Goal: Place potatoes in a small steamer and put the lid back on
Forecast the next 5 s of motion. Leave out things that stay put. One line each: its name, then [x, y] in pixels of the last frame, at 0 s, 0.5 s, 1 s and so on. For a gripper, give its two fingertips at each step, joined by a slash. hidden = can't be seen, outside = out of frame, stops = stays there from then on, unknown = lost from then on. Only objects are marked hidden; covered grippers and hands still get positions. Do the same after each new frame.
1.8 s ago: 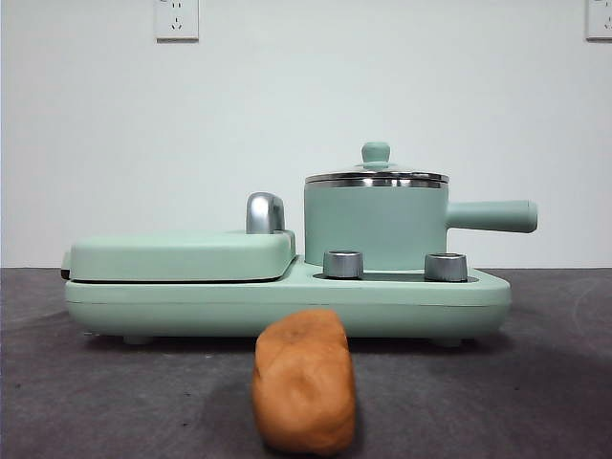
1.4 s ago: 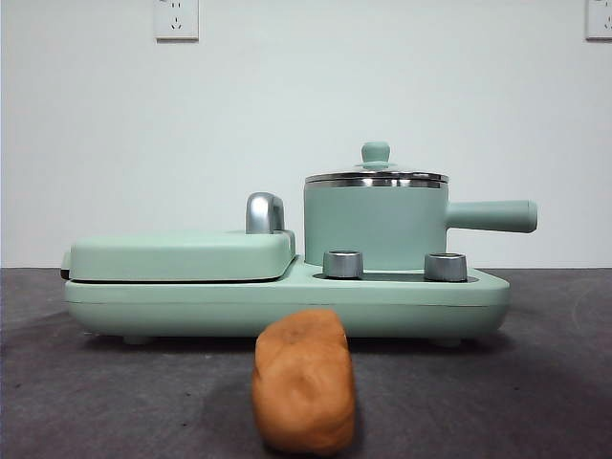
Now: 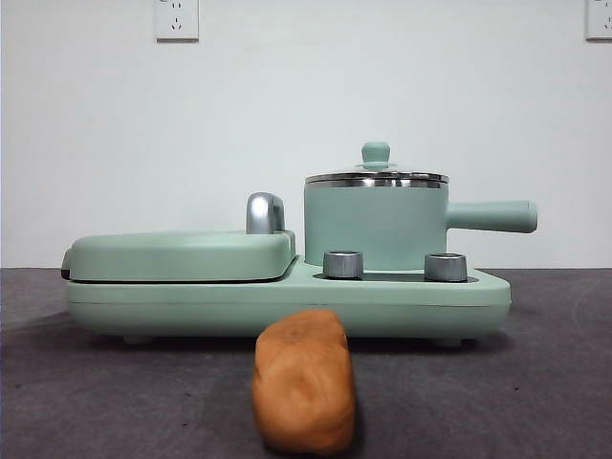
glass lid with green knob: [377, 170] [377, 170] [377, 170] [377, 170] [377, 170] [377, 170] [377, 170] [378, 170] [374, 157] [369, 142] [315, 76]
left gripper: outside outside outside [329, 37]/[368, 0] [345, 117]/[391, 100] [356, 158]/[402, 149] [358, 164]/[404, 162] [365, 162]/[394, 160] [362, 146]/[389, 144] [358, 129]/[385, 126] [303, 60]/[331, 56]

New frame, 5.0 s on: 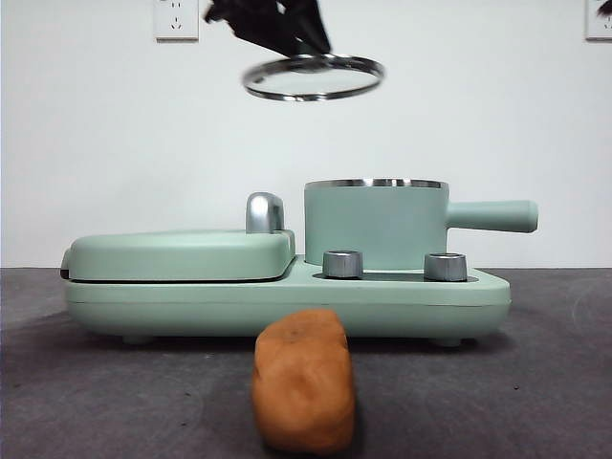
orange-brown potato: [304, 382] [304, 382] [304, 382] [300, 381] [331, 158] [381, 128] [389, 190] hidden hidden hidden hidden
glass lid with green knob: [313, 74] [228, 14] [187, 29] [184, 30] [184, 31] [189, 55] [189, 56] [209, 52] [274, 57] [353, 93] [382, 153]
left gripper: [300, 57]/[329, 53] [215, 0]/[242, 0] [177, 13]/[203, 11] [173, 13]/[201, 11] [174, 14]/[204, 11] [179, 38]/[208, 36] [180, 39]/[208, 37] [198, 34]/[227, 31] [261, 38]/[291, 32] [341, 78]/[370, 71] [373, 142]/[400, 139]
right gripper: [545, 0]/[598, 13] [391, 31]/[481, 99] [260, 236]/[374, 259] [245, 397]/[358, 388] [296, 176]/[360, 156] [357, 139]/[404, 130] [365, 200]/[410, 199] [356, 203]/[411, 203] outside outside outside

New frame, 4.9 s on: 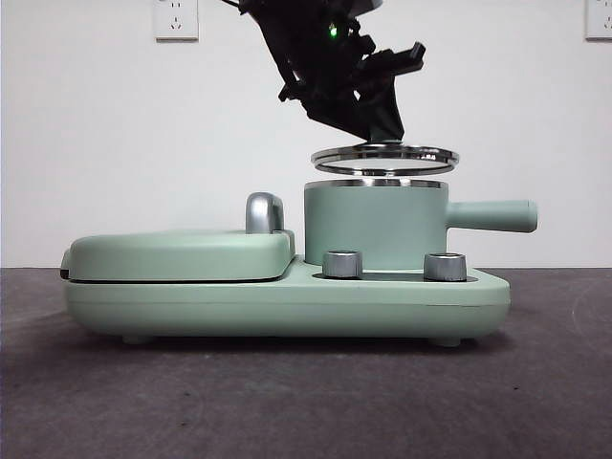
glass lid with green knob: [384, 153] [377, 158] [377, 169] stops
left gripper: [375, 142]/[402, 139] [367, 148]/[394, 145] [365, 160]/[392, 157] [366, 162]/[392, 159] [364, 162]/[391, 159] [363, 162]/[390, 160] [361, 151]/[395, 146] [349, 119]/[406, 106] outside [41, 11]/[46, 0] outside

